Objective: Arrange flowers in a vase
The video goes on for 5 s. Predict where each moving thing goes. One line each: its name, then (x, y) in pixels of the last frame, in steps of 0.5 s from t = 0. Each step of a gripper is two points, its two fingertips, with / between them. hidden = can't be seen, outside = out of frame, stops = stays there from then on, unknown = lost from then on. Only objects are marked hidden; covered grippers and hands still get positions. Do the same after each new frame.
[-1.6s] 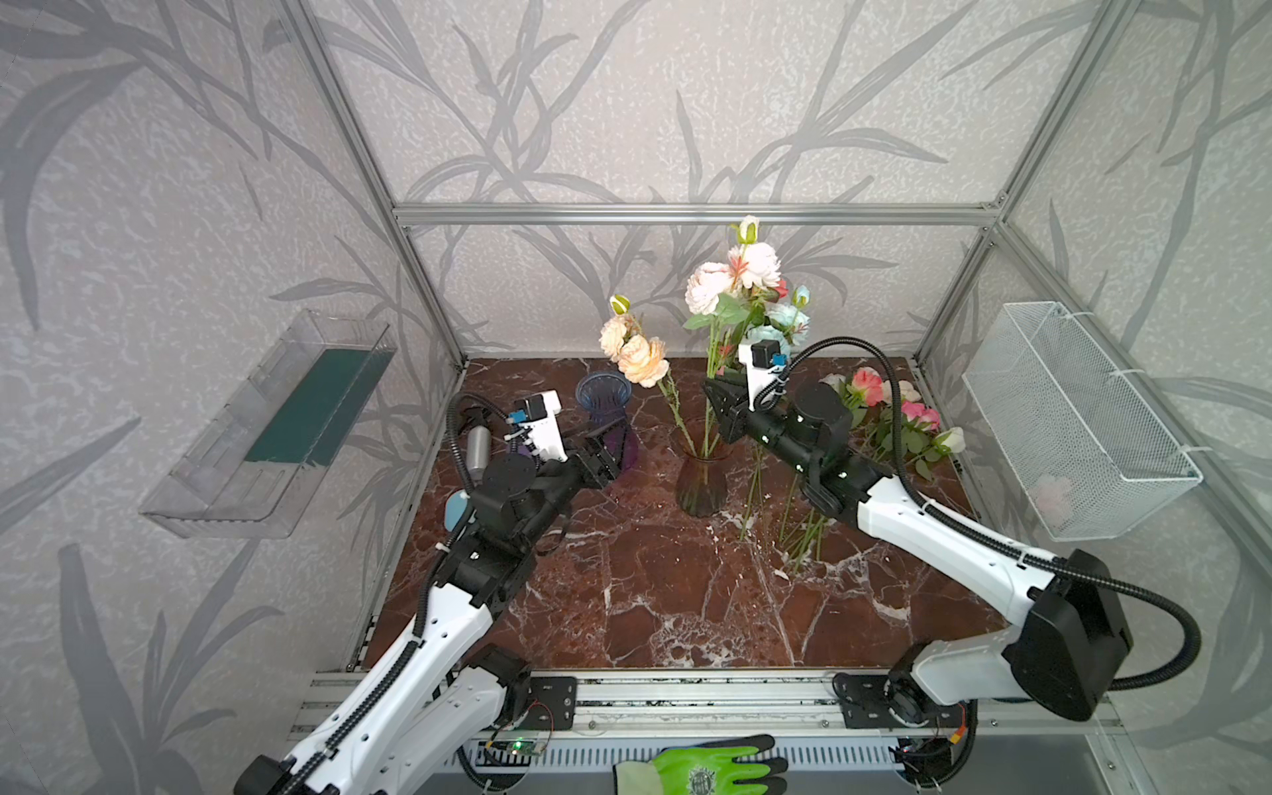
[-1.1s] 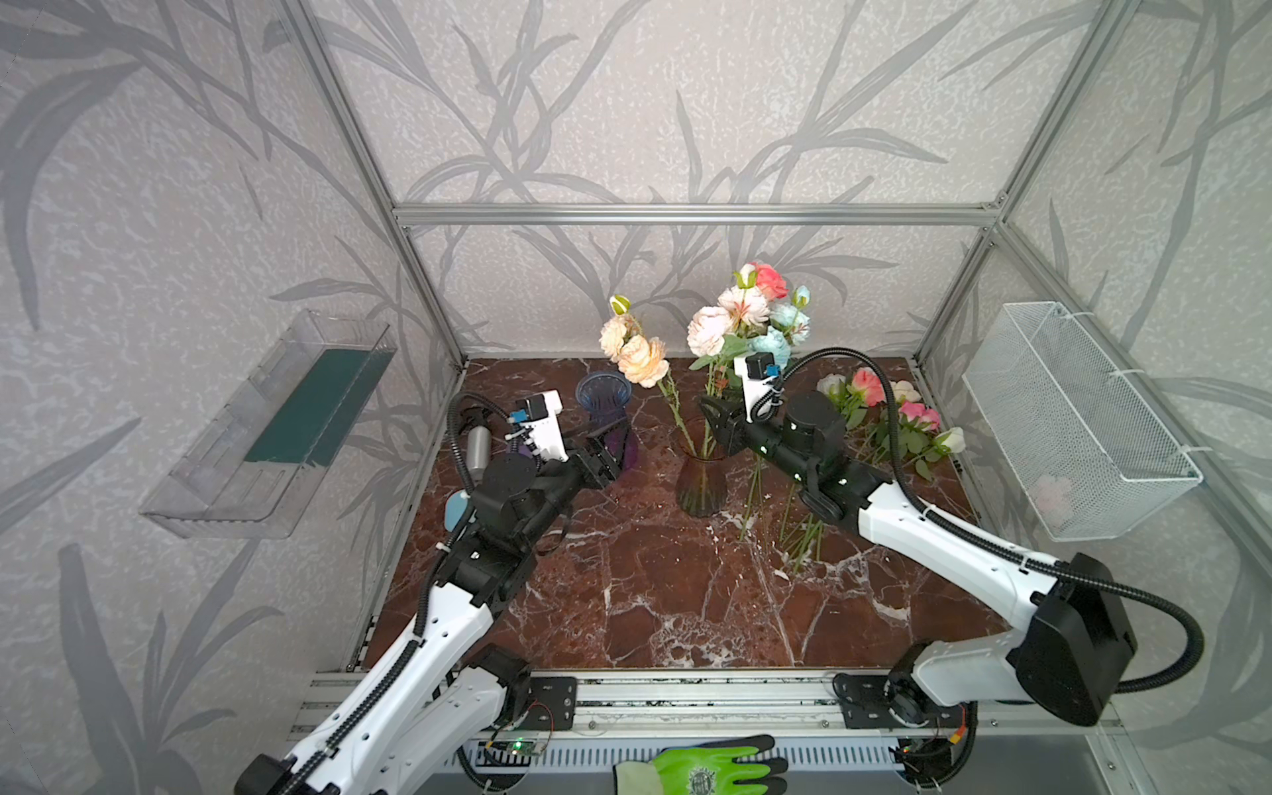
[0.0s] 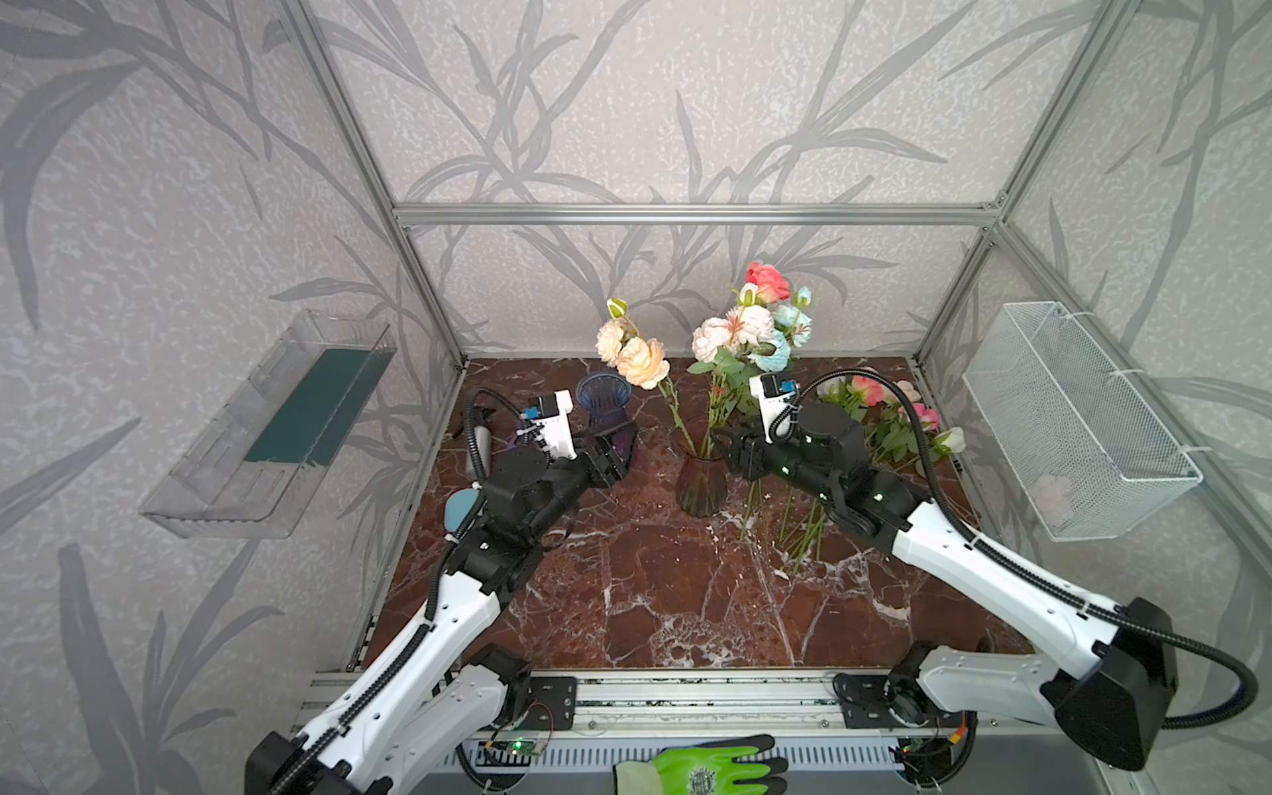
pink rose: (811, 441) (811, 441) (811, 441) (811, 441) (811, 441) (811, 441) (811, 434) (811, 427) (833, 395) (844, 315) (770, 257)
robot's left gripper: (607, 427)/(635, 424) (624, 431)/(650, 430) (668, 453)/(693, 460) (667, 456)/(694, 463) (652, 451)/(683, 457) (652, 452)/(682, 458) (652, 452)/(682, 458) (650, 451)/(681, 457) (664, 458)/(693, 463) (598, 426)/(634, 428) (536, 429)/(573, 420)
robot's right gripper: (710, 432)/(738, 422) (751, 469)/(778, 459) (800, 457)/(824, 458) (806, 456)/(820, 461) (773, 437)/(786, 442) (739, 434)/(756, 435) (750, 441)/(754, 441) (771, 433)/(773, 433) (830, 442)/(832, 443) (834, 379)/(837, 379) (758, 342)/(760, 340)

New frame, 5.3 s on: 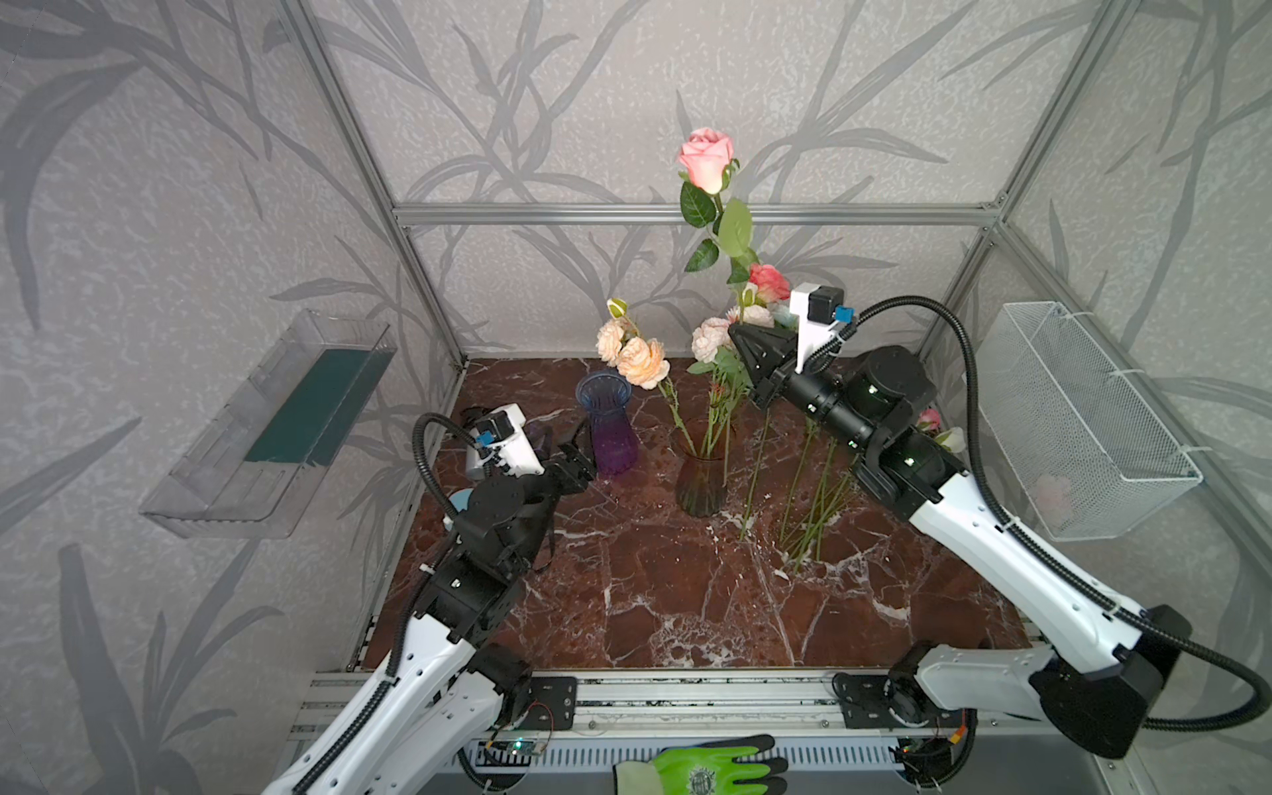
pink rose: (721, 246) (685, 246) (670, 314) (674, 341) (677, 368) stops
robot's left gripper: (551, 427)/(587, 419) (565, 425)/(599, 419) (572, 424)/(605, 419) (576, 425)/(609, 420) (614, 435)/(642, 431) (673, 465)/(699, 467) (674, 464)/(700, 467) (670, 461)/(697, 465) (665, 458)/(692, 463) (655, 452)/(684, 457) (650, 449)/(681, 454)
robot's right gripper: (730, 328)/(732, 326) (699, 305)/(701, 304) (689, 366)/(694, 362) (714, 372)/(730, 362) (803, 426)/(820, 424) (783, 439)/(796, 445) (752, 450)/(767, 456) (760, 448)/(764, 450) (770, 449)/(771, 450) (788, 422)/(789, 422) (789, 416)/(798, 421)

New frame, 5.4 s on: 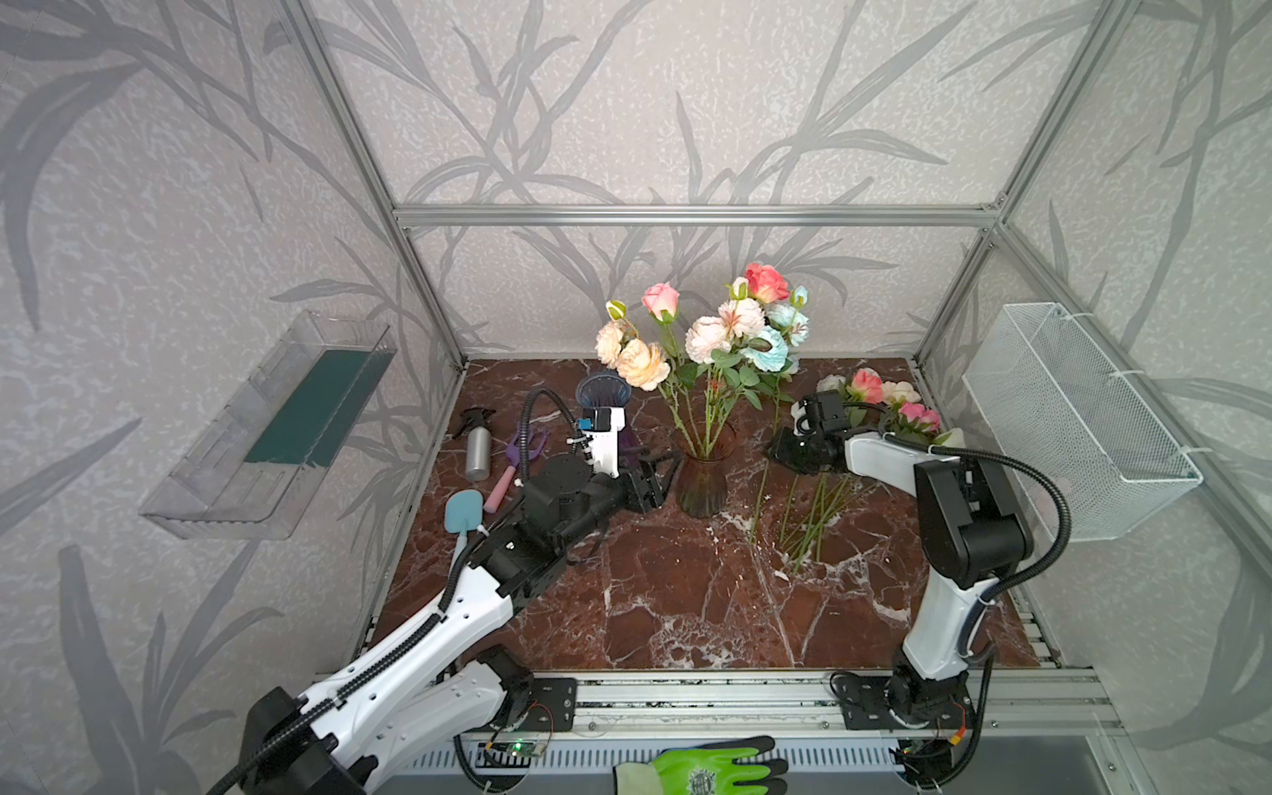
pale blue rose: (773, 421) (771, 421) (773, 420) (788, 397) (826, 355) (855, 306) (806, 212) (759, 224) (717, 265) (694, 311) (694, 322)
robot's left gripper: (649, 449)/(680, 454) (649, 449)/(679, 454) (647, 447)/(677, 453) (642, 444)/(672, 449) (632, 440)/(663, 446) (600, 428)/(636, 432) (545, 425)/(583, 418) (540, 426)/(576, 417) (547, 427)/(582, 417) stops
robot's right gripper: (763, 450)/(777, 457) (758, 455)/(766, 459) (767, 456)/(768, 457) (778, 432)/(779, 433) (809, 420)/(811, 420) (830, 396)/(831, 397) (790, 342)/(791, 342) (724, 325)/(726, 324) (709, 377)/(711, 375) (720, 390)/(733, 382) (732, 391)/(751, 381)

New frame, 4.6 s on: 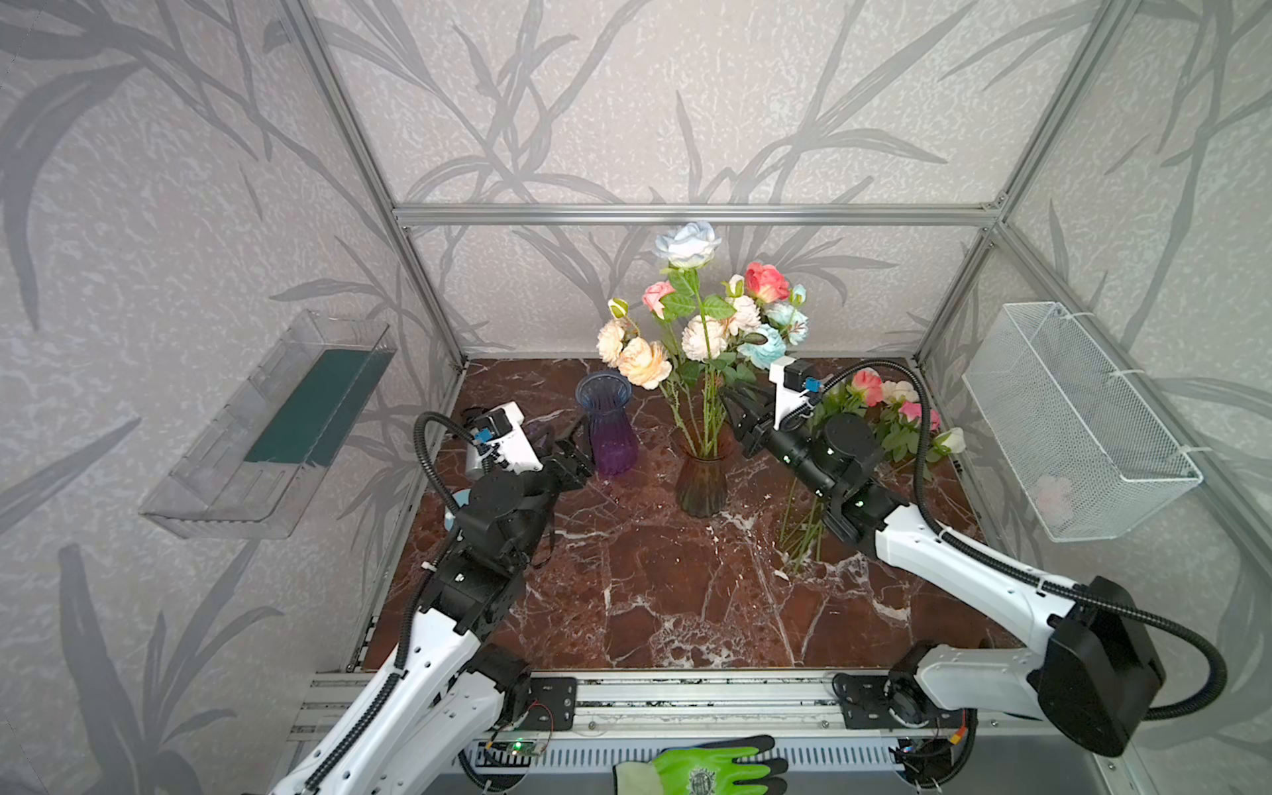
pale blue rose: (696, 322) (694, 322) (694, 322) (694, 322) (693, 322) (691, 321) (690, 320) (715, 317) (710, 354) (694, 360) (690, 358)
robot's left gripper: (553, 426)/(586, 417) (560, 424)/(592, 416) (581, 419)/(611, 418) (635, 433)/(657, 436) (618, 432)/(644, 435) (605, 429)/(632, 431) (604, 429)/(632, 431) (603, 429)/(631, 430) (606, 429)/(634, 430) (612, 431)/(639, 432) (640, 480)/(665, 482)
robot's right gripper: (720, 390)/(734, 383) (737, 392)/(758, 381) (776, 404)/(798, 395) (830, 425)/(834, 427) (729, 343)/(744, 335) (688, 342)/(704, 333) (692, 330)/(695, 329) (715, 336)/(717, 335) (711, 381)/(718, 376) (738, 401)/(757, 388) (838, 432)/(853, 436)

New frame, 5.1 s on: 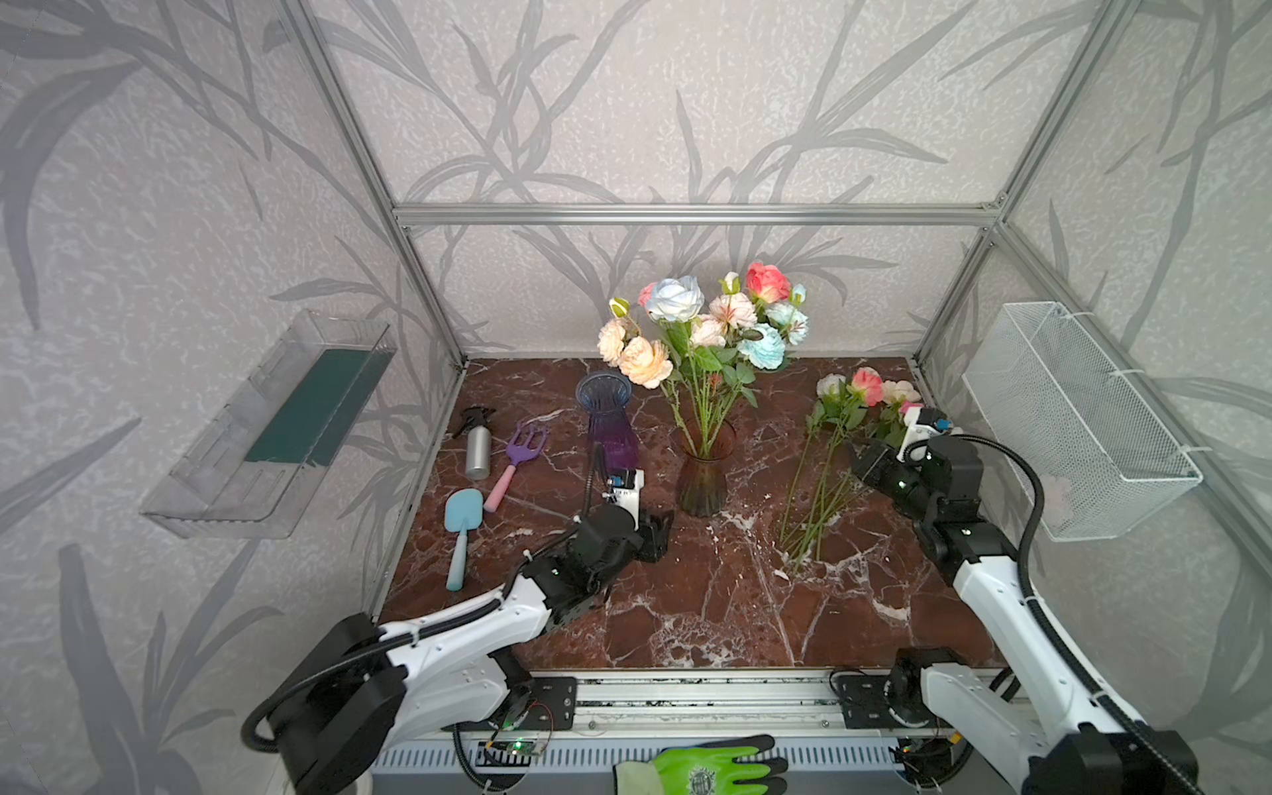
pale pink peony spray: (721, 354) (722, 352) (723, 328) (723, 296) stops
pink rose: (674, 368) (674, 366) (682, 346) (688, 313) stops
pale blue rose: (690, 358) (690, 356) (696, 334) (702, 299) stops
brown glass vase: (702, 473) (703, 471) (716, 443) (719, 405) stops
peach flower spray: (646, 372) (647, 370) (658, 351) (666, 317) (668, 306) stops
coral red rose: (747, 338) (747, 336) (747, 310) (744, 278) stops
turquoise flower spray: (763, 356) (763, 354) (763, 324) (760, 290) stops
purple and blue glass vase: (608, 425) (608, 425) (608, 425) (608, 425) (608, 425) (608, 425) (608, 425) (608, 425) (602, 419) (602, 423) (631, 453)
robot's left gripper: (646, 509)/(672, 513) (682, 502)/(705, 507) (690, 477)/(713, 479) (697, 436)/(718, 436) (691, 460)/(715, 460) (607, 409)/(639, 403) (539, 400)/(567, 388) (561, 397)/(584, 386) (573, 393)/(587, 387) (582, 397)/(587, 395) (614, 438)/(619, 437)

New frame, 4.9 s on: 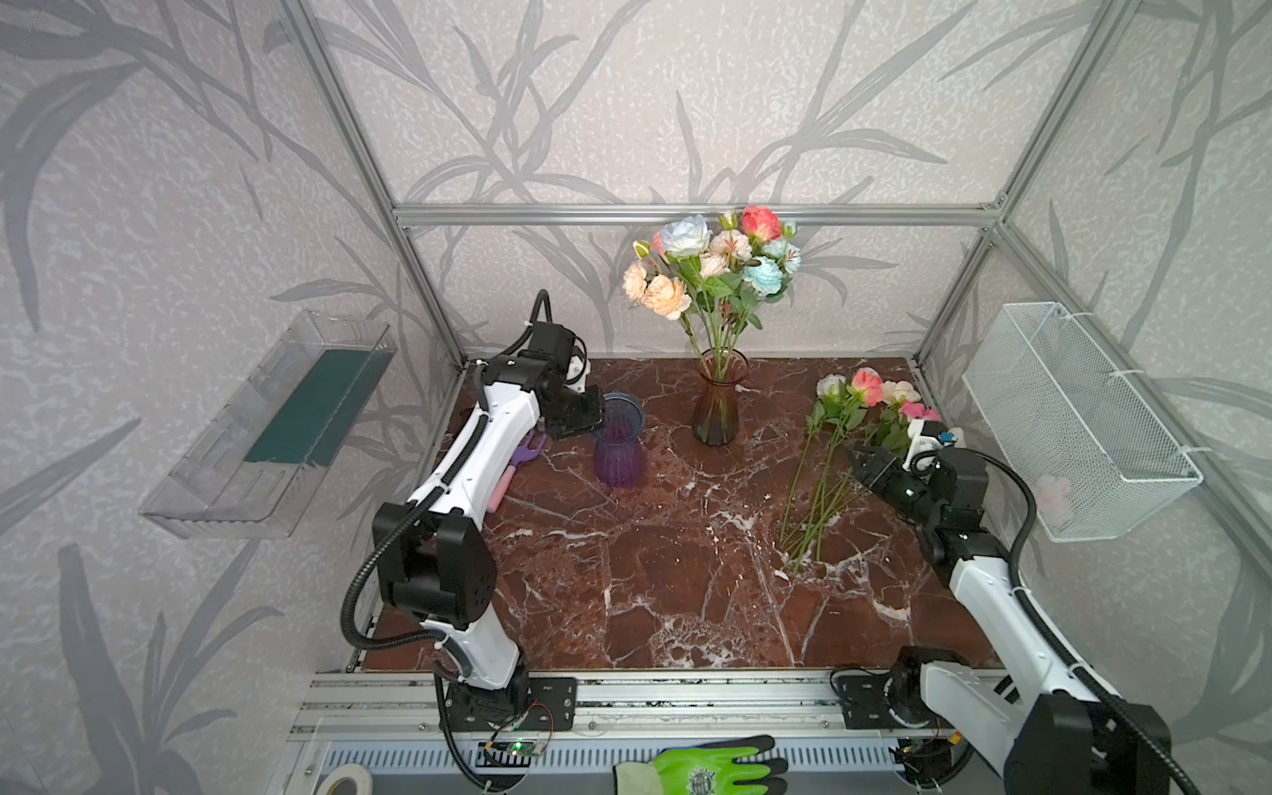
purple and blue glass vase: (618, 441) (685, 501) (707, 497) stops
cream rose: (867, 445) (867, 445) (867, 445) (867, 445) (868, 419) (870, 386) (817, 292) (766, 240) (721, 322) (724, 363) (722, 366)
robot's left gripper: (601, 424)/(606, 423) (672, 486)/(677, 486) (697, 470)/(705, 471) (683, 450)/(708, 453) (604, 404)/(645, 410) (570, 413)/(611, 411) (556, 410)/(606, 397) (566, 413)/(612, 400) (570, 412)/(616, 401) (575, 413)/(620, 403) (623, 418)/(662, 415)
robot's right gripper: (848, 448)/(860, 458) (838, 445)/(853, 455) (833, 444)/(849, 452) (839, 457)/(857, 466) (845, 463)/(847, 464) (846, 425)/(847, 426) (792, 384)/(794, 383) (741, 350)/(743, 348) (716, 414)/(718, 412) (730, 431)/(746, 419) (834, 417)/(851, 419)

